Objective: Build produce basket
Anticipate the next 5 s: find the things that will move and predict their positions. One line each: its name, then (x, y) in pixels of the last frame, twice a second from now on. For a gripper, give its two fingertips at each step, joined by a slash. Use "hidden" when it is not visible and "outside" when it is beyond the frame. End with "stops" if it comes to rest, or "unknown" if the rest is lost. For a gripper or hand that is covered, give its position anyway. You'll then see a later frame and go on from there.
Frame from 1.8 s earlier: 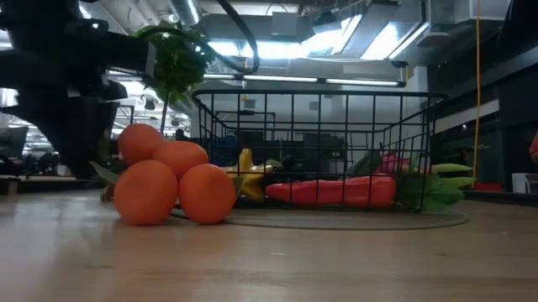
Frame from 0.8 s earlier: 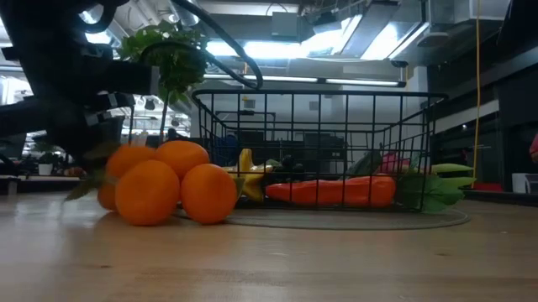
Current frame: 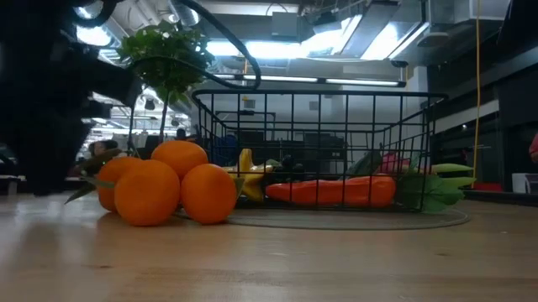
orange cluster with leaves: (137, 181) (137, 181) (137, 181) (137, 181) (137, 183) (136, 185) (136, 184) (136, 183) (135, 184) (135, 184) (107, 134)
robot's left gripper: (60, 191)/(51, 194) (52, 122)/(43, 125) (102, 103)/(94, 105) (148, 116)/(138, 118) (144, 156)/(132, 161) (140, 174)/(129, 178) (139, 173)/(130, 177) (152, 163)/(145, 164) (157, 162)/(152, 162) (153, 168)/(153, 168) (112, 127)/(112, 127)

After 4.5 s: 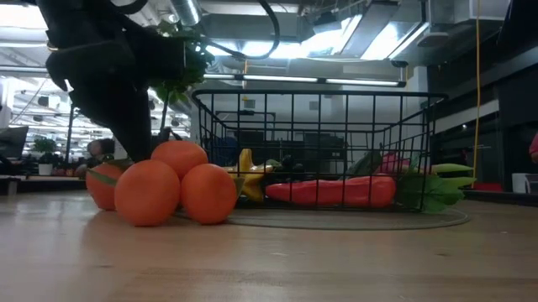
orange cluster with leaves: (135, 184) (105, 130) (221, 23) (298, 115) (324, 161) (332, 163) stops
orange cluster with leaves: (173, 185) (173, 185) (173, 185) (173, 185) (173, 185) (121, 186) (29, 183) (3, 181) (19, 180) (51, 177) (84, 178)
robot's left gripper: (153, 168)/(153, 168) (112, 118)/(112, 118) outside (267, 11)/outside (228, 53)/(204, 50) (186, 165)/(160, 174) (100, 124)/(83, 136) outside outside (0, 148)/outside (56, 127)/(36, 140)

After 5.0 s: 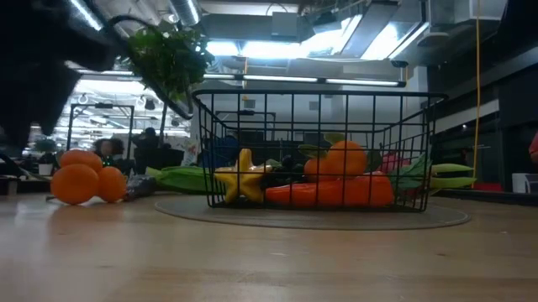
orange cluster with leaves: (87, 178) (87, 178) (87, 178) (96, 178) (112, 179) (124, 180) (124, 180) (134, 179) (164, 122) (213, 17) (252, 87)
robot's left gripper: (48, 128)/(27, 141) (36, 129)/(17, 138) (46, 162)/(34, 162) (61, 180)/(47, 182) (90, 181)/(79, 185) (90, 179)/(76, 179) (86, 190)/(78, 191) (118, 199)/(113, 201) (139, 173)/(139, 173) (201, 28)/(201, 28) (245, 36)/(248, 31)

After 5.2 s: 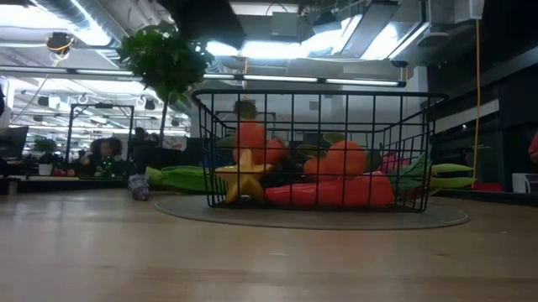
robot's left gripper: (242, 44)/(247, 39) (157, 108)/(160, 109) (153, 117)/(158, 121) stops
robot's right gripper: (485, 37)/(487, 54) (491, 57)/(499, 65) (429, 68)/(449, 70) (393, 74)/(410, 70) (423, 86)/(440, 81) (417, 95)/(432, 97) (417, 112)/(432, 116) (460, 141)/(475, 146) (420, 164)/(435, 170) (423, 186)/(439, 189) (418, 184)/(426, 185)

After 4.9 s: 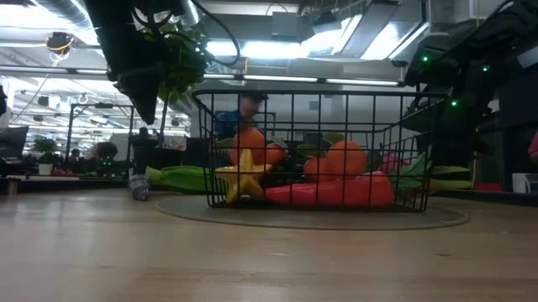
pink dragon fruit with green stems: (410, 174) (409, 164) (348, 71) (335, 62) (337, 117) (338, 138) stops
yellow pear: hidden hidden hidden hidden hidden hidden hidden hidden (398, 183) (412, 183) (467, 184)
robot's right gripper: (416, 183)/(427, 186) (414, 173)/(415, 173) (359, 85)/(359, 85) (354, 44)/(354, 51) (340, 60)/(344, 68) (358, 92)/(367, 93) (338, 142)/(345, 145) (361, 163)/(369, 164) (402, 138)/(410, 135) (374, 178)/(382, 176) (450, 176)/(452, 172)

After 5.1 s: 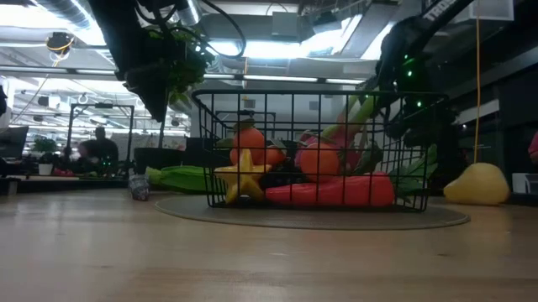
yellow pear: (479, 185) (484, 185) (489, 185) (488, 180) (459, 158) (431, 136) (379, 128) (311, 131) (283, 135) (282, 140) (282, 144)
robot's left gripper: (161, 116)/(164, 120) (161, 116)/(164, 120) (161, 116)/(164, 119) (161, 116)/(164, 119) (161, 116)/(164, 119) (161, 116)/(164, 119) (162, 116)/(164, 119) (162, 116)/(164, 119) (162, 116)/(164, 119) (173, 113)/(176, 116) (140, 154)/(126, 158)
robot's right gripper: (449, 172)/(452, 167) (419, 179)/(423, 177) (431, 183)/(437, 181) (470, 203)/(476, 197) (487, 208)/(493, 205) (443, 168)/(448, 165) (334, 93)/(339, 95) (281, 32)/(284, 46) (288, 42)/(296, 65) (349, 59)/(359, 69) (414, 61)/(426, 66)

